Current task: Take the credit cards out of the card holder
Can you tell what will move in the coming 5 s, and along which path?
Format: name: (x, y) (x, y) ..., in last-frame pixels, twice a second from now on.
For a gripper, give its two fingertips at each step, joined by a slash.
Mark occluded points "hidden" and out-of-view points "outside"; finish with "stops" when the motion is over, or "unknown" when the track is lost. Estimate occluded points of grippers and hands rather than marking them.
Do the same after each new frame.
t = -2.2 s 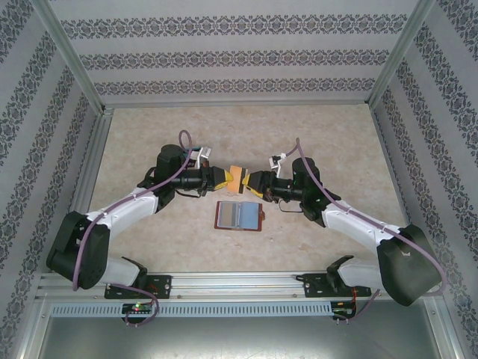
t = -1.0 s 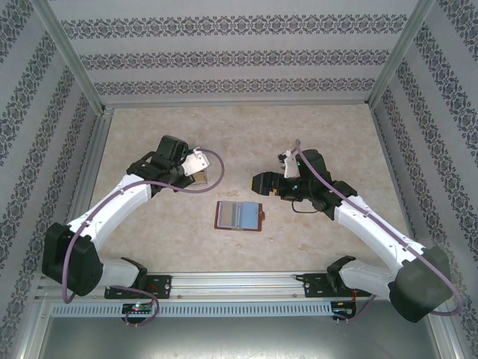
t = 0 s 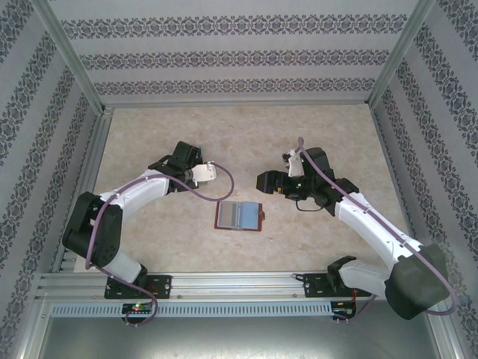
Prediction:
robot's left gripper: (192, 174)/(192, 174) (191, 172)/(192, 176) (187, 161)/(189, 167) (173, 141)/(192, 161) (172, 170)/(196, 172) (203, 207)/(216, 202) (221, 213)/(230, 210) (219, 214)/(229, 211) (220, 215)/(230, 211) (224, 215)/(240, 209) (228, 211)/(246, 206)
robot's right gripper: (256, 184)/(274, 189) (256, 184)/(274, 189) (256, 184)/(274, 190) (252, 188)/(270, 193) (243, 210)/(260, 212) (254, 223)/(262, 224) (258, 224)/(262, 224) (257, 223)/(260, 224) (257, 223)/(260, 224) stops

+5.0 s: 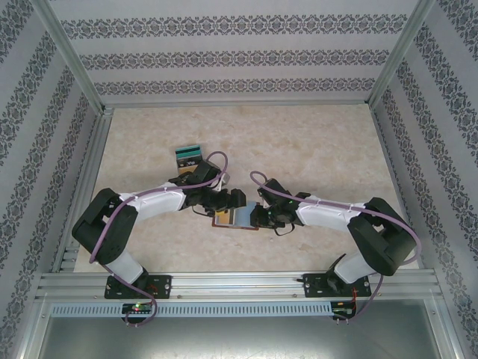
robot's left gripper: (228, 211)/(245, 206) (231, 209)/(245, 205) (247, 211)/(259, 207) (239, 203)/(251, 199) (246, 210)/(258, 205) (240, 200)/(251, 195) (219, 203)/(224, 200) (219, 209)/(220, 209) (219, 213)/(219, 213) stops
robot's right gripper: (253, 222)/(260, 222) (255, 212)/(262, 213) (269, 215)/(275, 217) (261, 214)/(266, 216) (255, 214)/(258, 215) (244, 220)/(246, 221) (239, 217)/(241, 218) (236, 215)/(239, 216) (235, 215)/(238, 216) (235, 214)/(236, 214) (239, 214)/(239, 214)

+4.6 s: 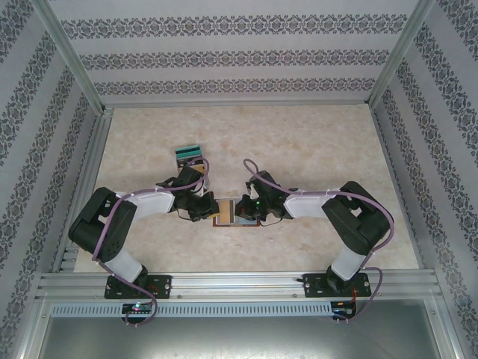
orange card with black stripe: (227, 212) (230, 212) (231, 211) (236, 209) (251, 204) (253, 192) (248, 184) (245, 182) (244, 183) (231, 177) (208, 173)
robot's left gripper: (219, 213)/(219, 213) (218, 214)/(218, 214) (218, 214)/(218, 214) (218, 215)/(218, 215) (218, 215)/(218, 215) (229, 191)/(236, 186) (236, 184)/(240, 178) (237, 183)/(240, 179) (239, 181)/(239, 181) (231, 178)/(232, 178) (202, 177)/(202, 177)
robot's right gripper: (235, 214)/(236, 214) (238, 214)/(240, 214) (236, 213)/(238, 214) (246, 210)/(246, 210) (258, 206)/(259, 206) (261, 195)/(261, 195) (255, 186)/(255, 186) (252, 185)/(253, 186) (251, 185)/(252, 187) (253, 186)/(265, 198) (259, 187)/(275, 196)

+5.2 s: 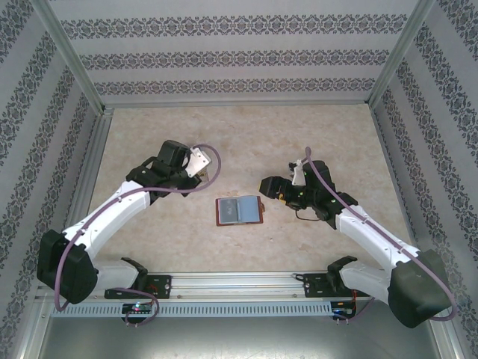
robot's left gripper: (195, 175)/(195, 175) (194, 170)/(194, 170) (191, 171)/(191, 171) (193, 174)/(193, 175) (190, 169)/(192, 176) (182, 148)/(193, 164) (166, 147)/(193, 149) (188, 197)/(202, 191) (211, 209)/(219, 206) (216, 211)/(223, 208) (220, 211)/(226, 208)
robot's right gripper: (259, 187)/(276, 196) (259, 185)/(275, 193) (258, 186)/(274, 194) (258, 187)/(274, 195) (258, 187)/(274, 195) (257, 188)/(273, 196) (251, 209)/(259, 210) (258, 215)/(265, 216) stops

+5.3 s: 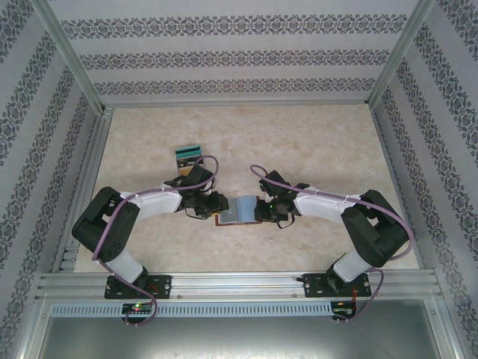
robot's left gripper: (221, 212)/(228, 209) (223, 211)/(235, 207) (237, 203)/(249, 199) (242, 208)/(253, 204) (239, 204)/(250, 200) (244, 207)/(254, 203) (234, 195)/(245, 190) (218, 211)/(225, 207) (220, 213)/(228, 209) stops
robot's right gripper: (258, 218)/(263, 218) (258, 218)/(263, 218) (258, 218)/(263, 218) (260, 213)/(265, 214) (260, 207)/(265, 208) (257, 208)/(260, 209) (251, 214)/(253, 215) (242, 209)/(244, 210) stops

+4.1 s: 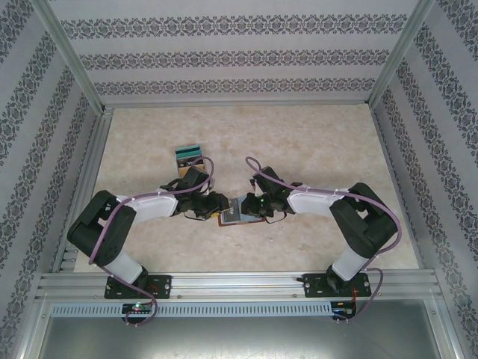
black VIP card: (232, 210) (232, 210) (232, 210) (233, 209) (235, 209) (237, 208) (239, 207) (241, 206) (244, 202) (247, 192) (250, 182)
robot's left gripper: (221, 212)/(228, 208) (222, 213)/(230, 209) (224, 211)/(231, 208) (225, 210)/(231, 207) (225, 210)/(231, 207) (225, 210)/(230, 208) (224, 211)/(229, 209) (224, 212)/(228, 210) (224, 212)/(228, 210) (224, 206)/(233, 202) (237, 183)/(243, 176)
robot's right gripper: (242, 212)/(245, 212) (243, 212)/(245, 213) (241, 212)/(244, 213) (242, 210)/(245, 211) (241, 210)/(244, 211) (243, 210)/(243, 210) (246, 209)/(248, 210) (244, 210)/(244, 210) (258, 206)/(258, 206) (263, 197)/(263, 197) (260, 186)/(260, 186)

